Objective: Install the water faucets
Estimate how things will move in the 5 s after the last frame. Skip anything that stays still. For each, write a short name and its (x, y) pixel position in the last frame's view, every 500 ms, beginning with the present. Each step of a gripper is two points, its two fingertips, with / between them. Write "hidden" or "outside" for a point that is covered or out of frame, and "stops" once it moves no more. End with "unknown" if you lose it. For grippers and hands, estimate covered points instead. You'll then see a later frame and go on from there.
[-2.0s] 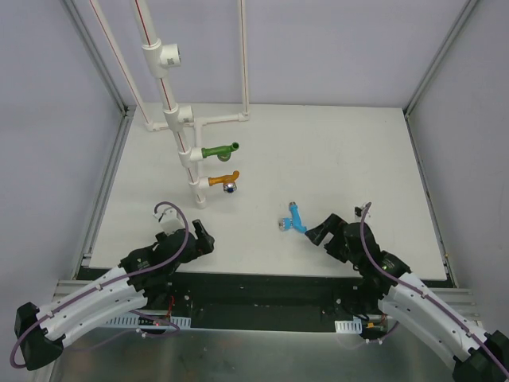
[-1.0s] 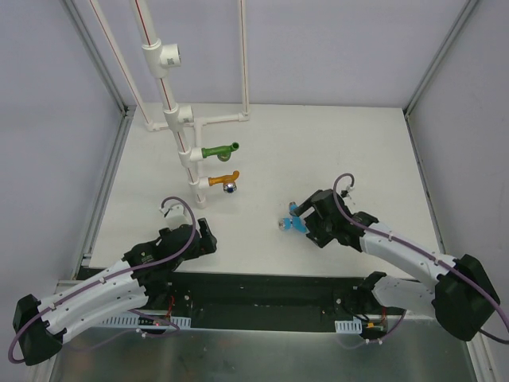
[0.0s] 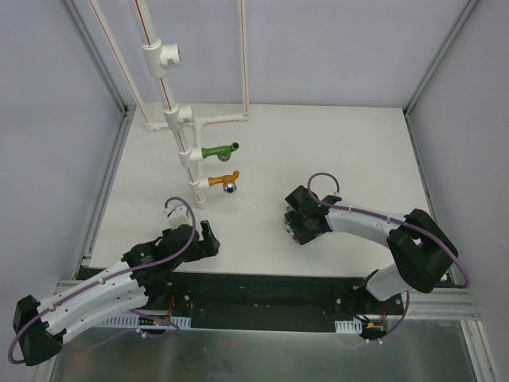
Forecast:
blue faucet with chrome knob: (295, 220) (298, 221) (283, 217) (271, 213) (269, 213) (266, 213) (260, 212) (262, 207) (271, 199) (282, 195) (290, 193)
robot's left gripper: (195, 247)/(219, 242) (198, 243)/(222, 239) (232, 209)/(249, 215) (251, 194)/(267, 210) (260, 186)/(274, 202) (269, 186)/(273, 191) (249, 184)/(254, 185) (257, 189)/(260, 185) (267, 184)/(268, 178) (277, 181)/(279, 176) (290, 185)/(292, 179)
robot's right gripper: (288, 222)/(295, 236) (291, 229)/(298, 236) (274, 228)/(279, 235) (265, 221)/(267, 231) (263, 222)/(264, 232) (263, 222)/(264, 232) (281, 214)/(285, 227) (320, 208)/(336, 202) (310, 218)/(323, 196) (298, 211)/(309, 191) (285, 207)/(293, 191)

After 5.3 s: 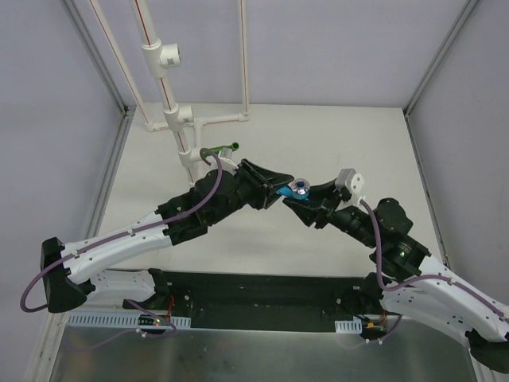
blue faucet with chrome knob: (295, 192) (298, 193) (299, 192) (298, 191) (298, 191) (298, 192) (291, 192) (264, 191) stops
robot's left gripper: (291, 185)/(293, 179) (280, 189)/(285, 176) (280, 187)/(284, 176) (281, 187)/(284, 179) (282, 185)/(284, 180) (283, 186)/(285, 181) (277, 186)/(279, 180) (246, 186)/(248, 181) (245, 189)/(247, 184) stops
robot's right gripper: (285, 198)/(290, 190) (288, 200)/(291, 197) (289, 197)/(293, 194) (285, 195)/(289, 192) (286, 195)/(290, 192) (283, 201)/(292, 192) (294, 203)/(306, 191) (307, 203)/(325, 202) (307, 210)/(332, 215) (297, 208)/(321, 211) (299, 208)/(319, 201)

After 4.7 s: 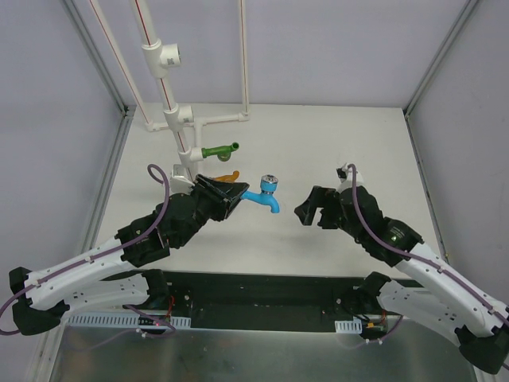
blue faucet with chrome knob: (262, 195) (264, 193) (271, 193) (277, 190) (281, 188) (283, 188) (283, 188) (284, 188) (284, 188) (285, 188) (285, 192)
robot's left gripper: (245, 190)/(247, 185) (247, 188)/(249, 183) (254, 189)/(256, 184) (262, 185)/(263, 180) (264, 185)/(265, 180) (267, 185)/(268, 180) (268, 183)/(269, 178) (268, 186)/(269, 180) stops
robot's right gripper: (297, 209)/(321, 210) (299, 209)/(316, 199) (273, 207)/(290, 195) (266, 201)/(279, 192) (266, 196)/(277, 188) (265, 195)/(275, 188) (268, 191)/(274, 187) (269, 194)/(275, 189) (267, 196)/(279, 187) (269, 196)/(274, 192) (268, 202)/(281, 190)

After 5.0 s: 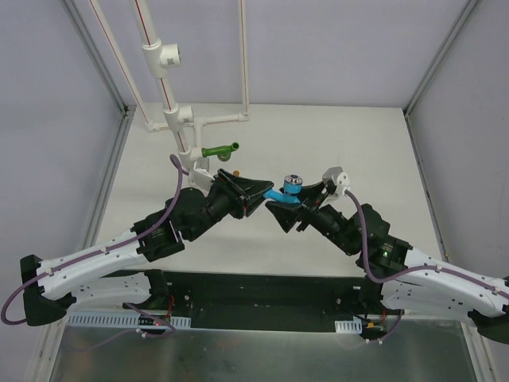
blue faucet with chrome knob: (285, 193) (286, 194) (286, 194) (287, 194) (286, 195) (285, 192) (285, 191) (284, 191) (286, 191) (294, 192) (296, 196)
robot's right gripper: (269, 202)/(282, 190) (269, 202)/(282, 190) (269, 201)/(281, 190) (275, 200)/(288, 187) (269, 202)/(281, 190) (271, 198)/(276, 193) (273, 196)/(278, 191) (273, 195)/(278, 190) (274, 195)/(280, 191) (280, 198)/(286, 194) (282, 199)/(287, 194)

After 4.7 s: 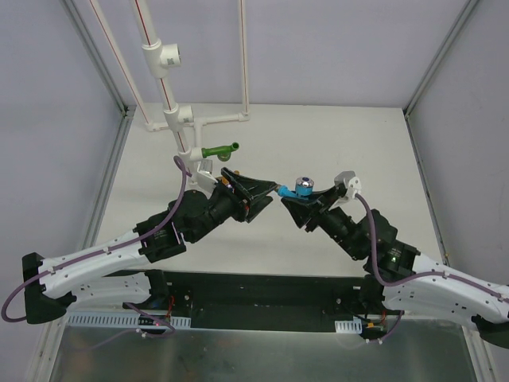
blue faucet with chrome knob: (298, 193) (295, 198) (291, 203) (290, 205) (291, 201) (291, 198) (292, 194) (292, 191) (291, 192) (291, 197) (291, 203)
robot's left gripper: (273, 196)/(275, 185) (275, 197)/(279, 186) (275, 198)/(279, 186) (276, 195)/(277, 192) (275, 191)/(276, 188) (276, 188)/(276, 185) (276, 186)/(277, 183) (276, 185)/(276, 182) (278, 189)/(278, 181) (279, 202)/(282, 189) (275, 202)/(279, 190)
robot's right gripper: (285, 198)/(291, 193) (275, 204)/(280, 199) (277, 210)/(282, 205) (277, 212)/(282, 207) (276, 209)/(282, 204) (273, 204)/(281, 197) (276, 198)/(282, 193) (278, 194)/(285, 188) (279, 193)/(285, 189) (278, 202)/(283, 198) (280, 209)/(286, 204)

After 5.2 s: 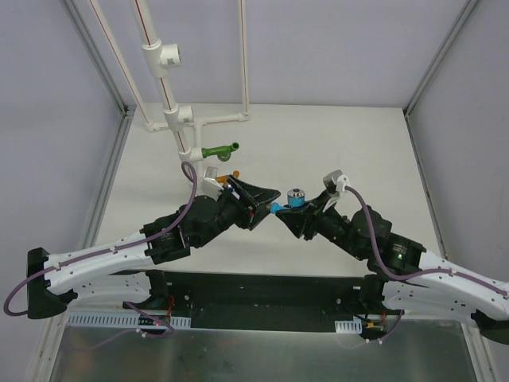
blue faucet with chrome knob: (290, 205) (290, 214) (289, 215) (288, 212) (287, 209) (288, 211) (288, 213) (296, 212) (304, 212) (307, 215) (310, 218)
robot's left gripper: (274, 204)/(278, 192) (272, 207)/(277, 195) (273, 203)/(277, 192) (272, 203)/(277, 191) (274, 204)/(279, 192) (274, 205)/(279, 193) (273, 207)/(278, 196) (258, 205)/(268, 195) (207, 195)/(226, 197) (171, 168)/(197, 173) (168, 143)/(195, 146)
robot's right gripper: (279, 212)/(284, 208) (280, 218)/(285, 214) (284, 225)/(289, 220) (282, 214)/(287, 210) (276, 213)/(281, 208) (278, 218)/(283, 214) (276, 221)/(281, 216) (282, 220)/(288, 216) (295, 218)/(300, 213) (296, 222)/(301, 217) (298, 224)/(304, 219)

